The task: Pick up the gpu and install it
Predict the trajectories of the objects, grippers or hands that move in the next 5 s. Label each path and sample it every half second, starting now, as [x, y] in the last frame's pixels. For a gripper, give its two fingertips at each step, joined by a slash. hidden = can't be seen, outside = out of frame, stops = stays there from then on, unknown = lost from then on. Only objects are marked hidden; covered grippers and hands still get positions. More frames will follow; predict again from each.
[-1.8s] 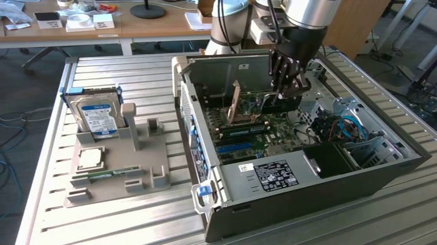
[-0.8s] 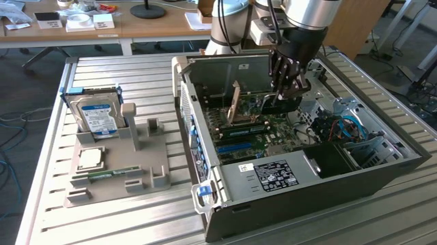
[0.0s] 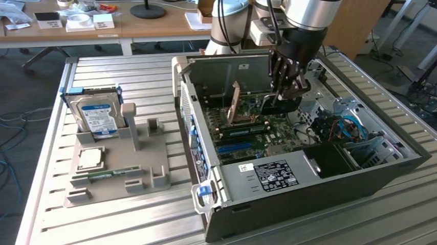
graphics card with metal bracket: [264, 106] [264, 106] [263, 107] [263, 107] [262, 109] [261, 112] [260, 115] [259, 117] [258, 119] stops
gripper: [273, 100]/[276, 105] [272, 100]/[275, 105] [272, 100]/[275, 105] [272, 101]/[275, 106] [272, 103]/[275, 108] [271, 106]/[274, 111] [270, 108]/[273, 114] [269, 110]/[272, 116] [268, 112]/[271, 118] stops

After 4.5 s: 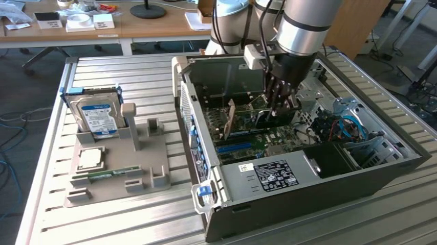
graphics card with metal bracket: [257, 121] [257, 121] [257, 122] [257, 123] [256, 124] [254, 124] [253, 125] [252, 125] [251, 127] stops
gripper: [267, 114]/[270, 120] [267, 114]/[270, 120] [267, 116]/[269, 122] [266, 116]/[269, 122] [266, 116]/[269, 122] [265, 117]/[268, 122] [261, 118]/[264, 123] [262, 119]/[264, 124] [261, 120]/[264, 126] stops

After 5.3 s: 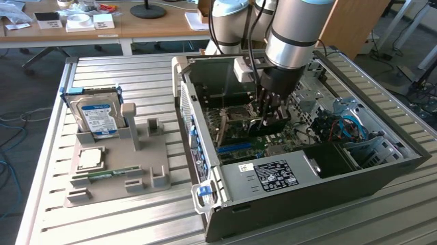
graphics card with metal bracket: [249, 129] [249, 129] [248, 129] [248, 129] [247, 130] [246, 130] [244, 131] [242, 132] stops
gripper: [259, 123]/[262, 128] [258, 123]/[261, 128] [258, 123]/[260, 129] [258, 123]/[260, 129] [257, 123]/[259, 129] [255, 124]/[258, 129] [253, 124]/[255, 130] [252, 125]/[255, 131] stops

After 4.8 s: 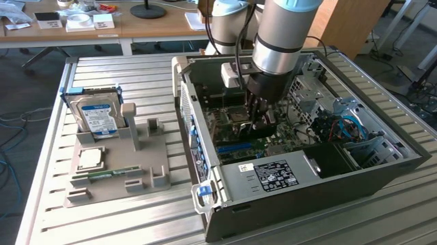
gripper: [250, 126]/[252, 132] [249, 127]/[251, 132] [248, 128]/[250, 133] [248, 129]/[250, 134] [247, 129]/[249, 135] [246, 129]/[248, 135] [245, 130]/[247, 135] stops

